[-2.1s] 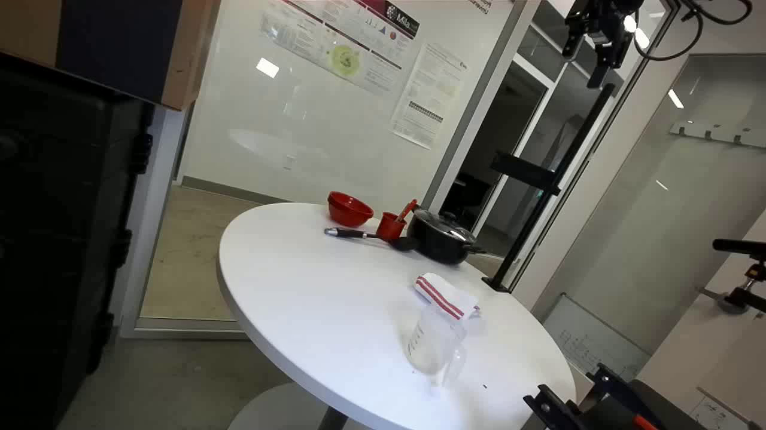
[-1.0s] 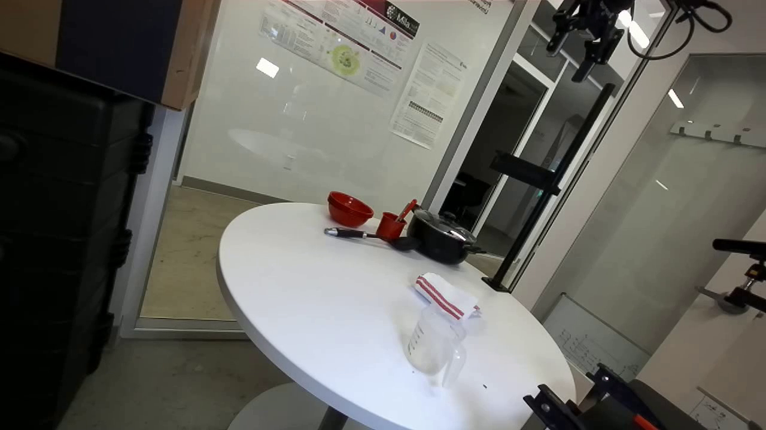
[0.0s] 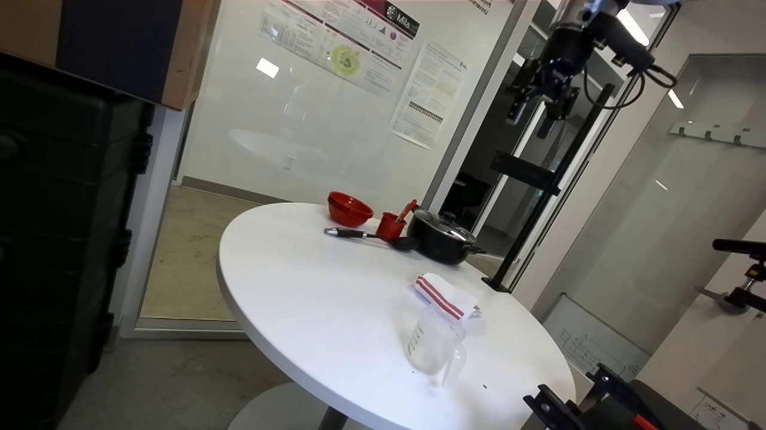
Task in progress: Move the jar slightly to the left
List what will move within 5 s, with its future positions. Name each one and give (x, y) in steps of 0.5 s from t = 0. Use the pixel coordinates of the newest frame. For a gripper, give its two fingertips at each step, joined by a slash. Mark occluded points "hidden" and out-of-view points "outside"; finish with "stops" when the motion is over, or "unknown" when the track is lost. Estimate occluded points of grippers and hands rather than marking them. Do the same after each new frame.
gripper: (540, 138)/(512, 125) (512, 199)/(485, 207) (507, 208)/(479, 213) (505, 226)/(476, 230) (485, 253)/(456, 261) (467, 288)/(439, 308) (453, 298)/(426, 322) (449, 311)/(422, 337) (453, 315)/(428, 342) (463, 305)/(442, 331) (461, 290)/(444, 314)

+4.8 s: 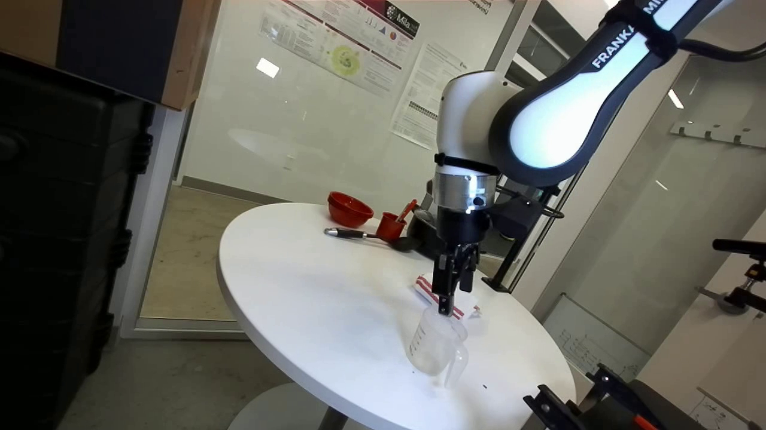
clear plastic measuring jug: (438, 343) (438, 343) (438, 343) (438, 343) (438, 343) (438, 343) (451, 339) (465, 336) (490, 294) (514, 192) (520, 159)
gripper: (463, 291)/(445, 314) (462, 293)/(449, 320) (458, 295)/(446, 322) (448, 299)/(435, 325) (455, 304)/(442, 331) (459, 318)/(449, 348) (461, 335)/(456, 357) (468, 340)/(468, 342) (492, 293)/(491, 295) (515, 191)/(514, 192) (526, 124)/(524, 124)

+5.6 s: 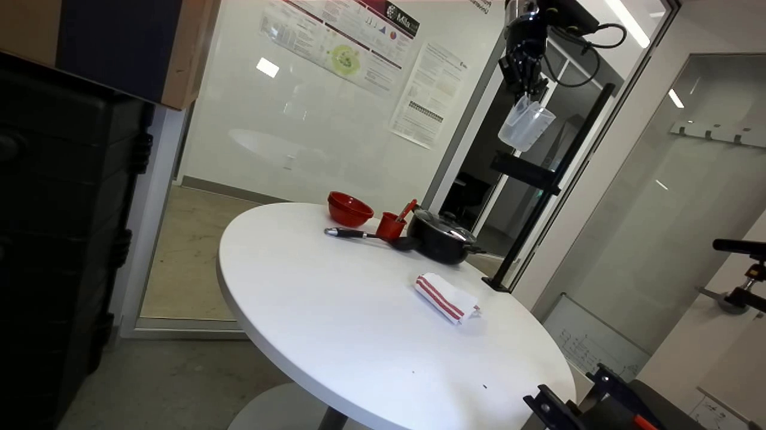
clear plastic measuring jug: (525, 125) (505, 131) (482, 137) (445, 146) (428, 162) (412, 178) (411, 201) (409, 221) (399, 234) (390, 247) (388, 259)
gripper: (524, 116)/(523, 115) (515, 117)/(513, 116) (478, 129)/(476, 127) (439, 135)/(437, 133) (414, 151)/(413, 150) (403, 168)/(402, 167) (407, 188)/(406, 188) (401, 213)/(400, 213) (384, 231)/(383, 230) (379, 241)/(378, 241) (383, 253)/(382, 252)

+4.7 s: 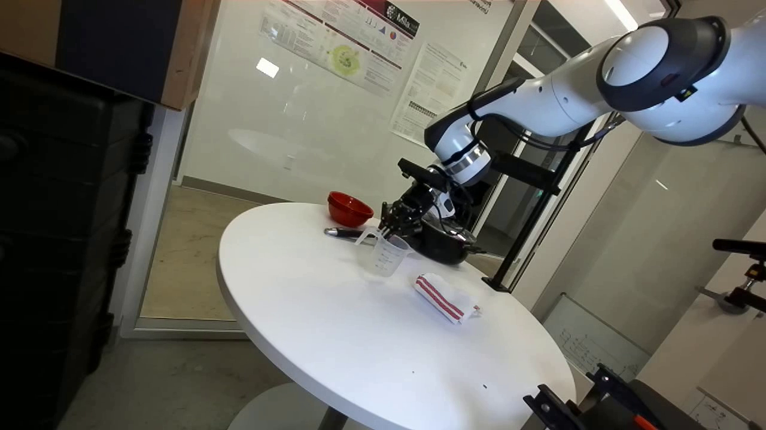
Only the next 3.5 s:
gripper: (380, 245)/(379, 244) (385, 259)/(384, 258) (394, 263)/(382, 257) (404, 252)/(375, 239) (429, 218)/(393, 206) (471, 185)/(431, 179) (500, 162)/(462, 159) (531, 153)/(501, 150)

